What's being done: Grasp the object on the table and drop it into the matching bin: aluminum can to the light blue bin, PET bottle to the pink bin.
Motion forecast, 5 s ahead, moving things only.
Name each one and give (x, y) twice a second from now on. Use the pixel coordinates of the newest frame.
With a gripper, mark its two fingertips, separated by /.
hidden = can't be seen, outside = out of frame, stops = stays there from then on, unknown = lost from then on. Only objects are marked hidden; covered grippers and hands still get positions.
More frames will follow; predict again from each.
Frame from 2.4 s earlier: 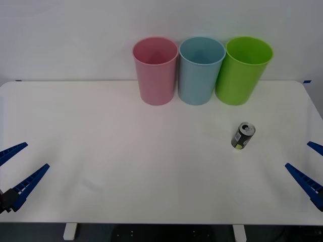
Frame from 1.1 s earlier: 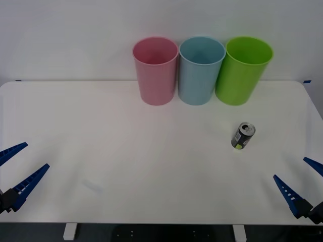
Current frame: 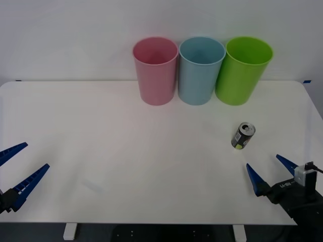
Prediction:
black aluminum can: (243, 136) (243, 136) (243, 136) (243, 136) (243, 136) (243, 136) (242, 136) (241, 133) (241, 119) (242, 105) (240, 89)
robot's right gripper: (250, 166)/(278, 158) (239, 155)/(266, 148) (233, 148)/(260, 142) (228, 141)/(254, 136) (226, 135)/(252, 130) (226, 134)/(252, 129) (231, 133)/(244, 131) (235, 131)/(237, 131) (233, 126)/(234, 125) (232, 108)/(233, 108) (233, 83)/(235, 82)

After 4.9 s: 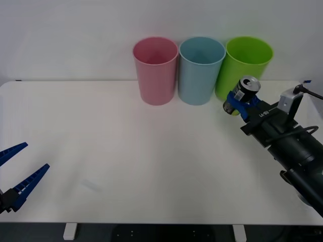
black aluminum can: (242, 95) (236, 72) (231, 49) (223, 35) (213, 28) (205, 32) (200, 47) hidden hidden hidden hidden
robot's right gripper: (232, 90)/(234, 90) (234, 62)/(235, 61) (226, 41)/(227, 41) (212, 28)/(213, 27) (204, 21)/(205, 21) (201, 19)/(203, 19) (196, 19)/(209, 19) (190, 18)/(216, 19) (200, 25)/(227, 23) (210, 46)/(237, 40) (223, 76)/(250, 66)

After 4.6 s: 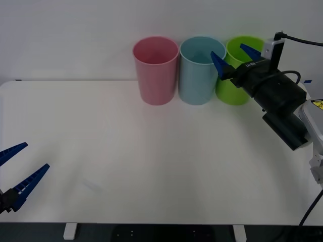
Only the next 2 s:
robot's right gripper: (213, 51)/(240, 45) (226, 82)/(253, 72) (237, 113)/(264, 96) (246, 147)/(270, 124) (260, 175)/(282, 149)

